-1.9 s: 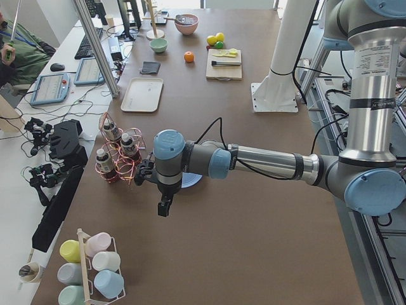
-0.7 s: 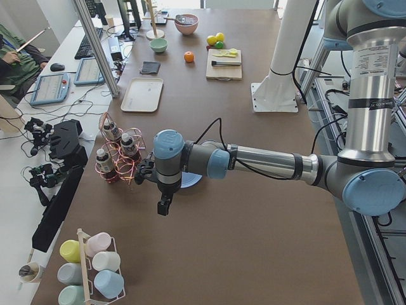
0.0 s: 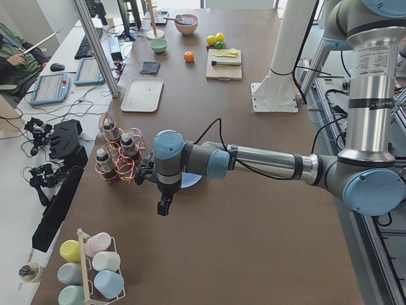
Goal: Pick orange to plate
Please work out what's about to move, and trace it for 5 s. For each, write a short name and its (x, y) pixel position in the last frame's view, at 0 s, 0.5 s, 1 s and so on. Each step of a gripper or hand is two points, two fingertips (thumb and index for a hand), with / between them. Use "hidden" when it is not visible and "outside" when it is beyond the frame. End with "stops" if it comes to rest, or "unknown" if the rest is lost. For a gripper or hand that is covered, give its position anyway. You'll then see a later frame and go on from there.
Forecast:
human hand on the left: (23, 55)/(27, 62) (25, 59)/(29, 66) (27, 63)/(31, 69) (29, 67)/(34, 72) (32, 70)/(36, 75) (34, 74)/(38, 77) stops
human hand on the right: (43, 65)/(45, 67) (40, 62)/(41, 65) (38, 60)/(37, 63) (36, 57)/(33, 61) (36, 59)/(37, 64) (37, 61)/(41, 66) stops
robot's left gripper: (166, 213)/(174, 192) (166, 213)/(174, 192) (164, 211)/(173, 191) (160, 207)/(170, 187) (156, 204)/(166, 184) (151, 211)/(162, 191) (157, 205)/(164, 186) (167, 196)/(172, 178) (172, 193)/(177, 176) (174, 193)/(178, 178) (176, 188)/(177, 184)
robot's right gripper: outside outside outside outside outside outside outside (191, 7)/(192, 2) (188, 10)/(189, 5) (186, 12)/(188, 7) (185, 13)/(187, 8)

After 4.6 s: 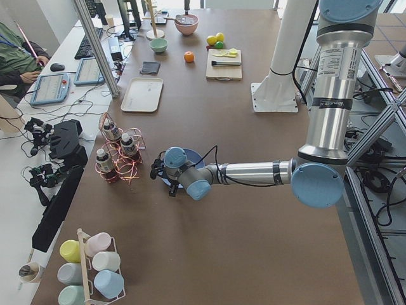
blue plate: (183, 168) (179, 159) (176, 150) (174, 128) (177, 111) (181, 95) (191, 89) (197, 90) (195, 92) stops
human hand on the left: (36, 72)/(39, 76) (36, 72)/(39, 76) (36, 72)/(39, 76) (35, 72)/(39, 76) (35, 72)/(39, 75) (34, 72)/(39, 75) (33, 72)/(37, 76) (32, 73)/(36, 77) (34, 72)/(38, 76) (32, 69)/(36, 73) (28, 63)/(32, 70)
human hand on the right: (37, 60)/(43, 65) (38, 61)/(43, 65) (39, 61)/(44, 66) (37, 59)/(42, 64) (34, 57)/(40, 63) (32, 54)/(37, 61) (27, 54)/(31, 61) (26, 54)/(29, 61) (31, 54)/(34, 61) stops
robot's left gripper: (174, 193)/(178, 179) (176, 186)/(176, 185) (170, 172)/(170, 171) (167, 146)/(167, 146) (170, 121)/(170, 121) (180, 104)/(180, 104) (193, 103)/(193, 103) (201, 102)/(201, 102) (197, 104)/(197, 103) (196, 107)/(195, 99) (195, 108)/(194, 95)
robot's right gripper: (186, 13)/(187, 8) (185, 13)/(187, 8) (184, 13)/(185, 8) (180, 16)/(182, 11) (177, 28)/(180, 22) (175, 42)/(178, 37) (177, 50)/(179, 44) (178, 51)/(180, 45) (178, 51)/(181, 45) (181, 53)/(183, 47) (185, 58)/(187, 51)

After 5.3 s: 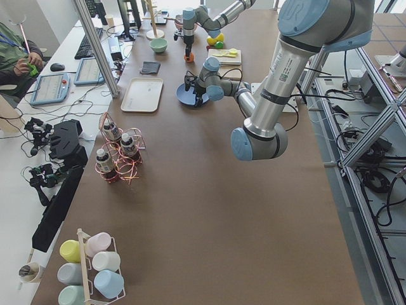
orange: (189, 57) (187, 58) (186, 60) (192, 71) (197, 83) (200, 90) hidden hidden hidden (192, 92) (192, 92)
human hand on the left: (26, 60)/(29, 69) (25, 60)/(29, 67) (25, 59)/(29, 65) (25, 60)/(29, 66) (25, 61)/(29, 66) (21, 57)/(25, 63) (11, 47)/(15, 55) (6, 43)/(10, 51) (5, 46)/(9, 52) (11, 54)/(16, 58) (14, 56)/(20, 61)
human hand on the right: (29, 58)/(32, 64) (25, 55)/(28, 62) (21, 53)/(25, 59) (19, 49)/(22, 55) (17, 45)/(20, 50) (15, 42)/(19, 48) (15, 42)/(19, 48) (15, 42)/(18, 48) (13, 42)/(17, 47) (11, 41)/(15, 46) (11, 39)/(16, 44)
robot's left gripper: (195, 108)/(194, 95) (191, 107)/(191, 95) (174, 114)/(179, 103) (168, 125)/(175, 114) (166, 140)/(172, 129) (166, 143)/(172, 131) (167, 144)/(173, 132) (167, 143)/(173, 131) (170, 150)/(175, 137) (167, 172)/(175, 157) (162, 198)/(172, 180)
robot's right gripper: (187, 58)/(188, 52) (186, 56)/(187, 51) (185, 61)/(186, 56) (193, 77)/(194, 71) (196, 91)/(196, 84) (195, 94)/(195, 88) (192, 94)/(192, 87) (191, 93)/(192, 85) (189, 65)/(192, 57) (192, 32)/(192, 25) (194, 9)/(194, 2)

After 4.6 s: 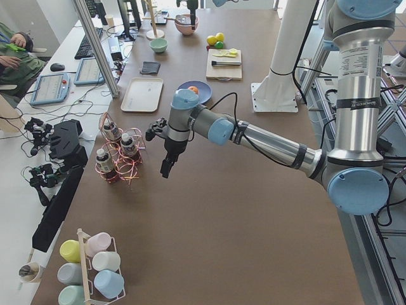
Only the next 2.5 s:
human hand on the left: (16, 58)/(22, 62) (14, 55)/(19, 61) (12, 52)/(17, 59) (9, 50)/(14, 57) (6, 48)/(11, 55) (3, 47)/(8, 52)
robot's left gripper: (165, 178)/(174, 163) (164, 203)/(172, 183) (166, 221)/(172, 199) (164, 228)/(171, 205) stops
robot's right gripper: (193, 27)/(193, 19) (195, 4)/outside outside stops

